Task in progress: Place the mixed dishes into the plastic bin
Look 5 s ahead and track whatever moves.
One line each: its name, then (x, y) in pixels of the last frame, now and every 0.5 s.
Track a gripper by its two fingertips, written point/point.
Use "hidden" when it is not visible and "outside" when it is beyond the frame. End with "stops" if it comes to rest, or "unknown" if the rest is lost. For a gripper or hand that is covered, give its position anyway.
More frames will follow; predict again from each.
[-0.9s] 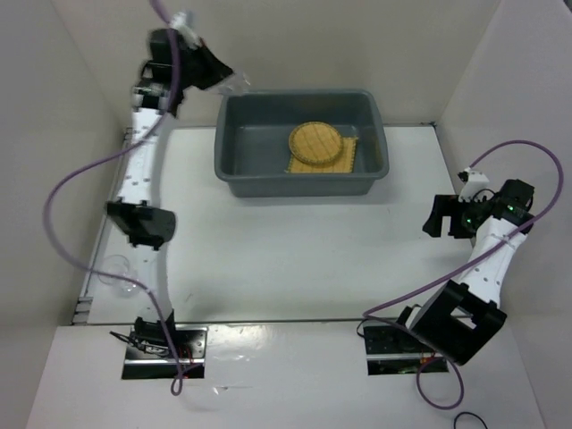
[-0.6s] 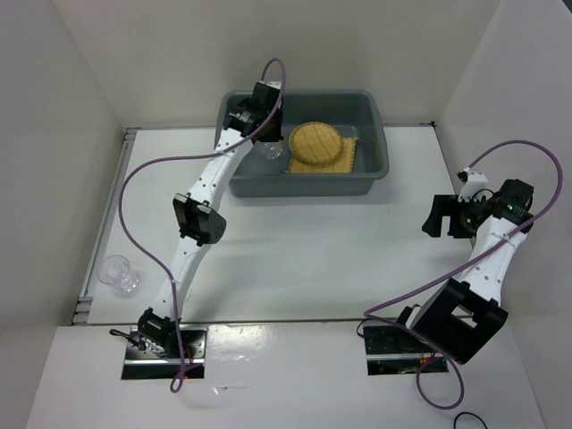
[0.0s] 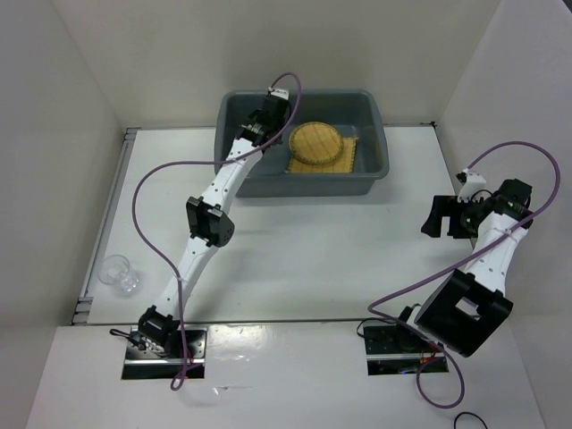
clear plastic cup: (119, 274) (119, 274) (119, 274) (119, 274) (119, 274) (119, 274) (149, 185) (231, 149) (248, 163) (256, 166) (262, 166)
robot's left gripper: (268, 136)/(268, 136) (253, 131)/(278, 136) (203, 89)/(236, 78) (97, 229)/(116, 202) (106, 273)/(117, 248) (119, 268)/(126, 255) (123, 172)/(123, 172) (244, 135)/(244, 135) (261, 164)/(261, 164) (267, 171)/(267, 171) (253, 127)/(278, 124)

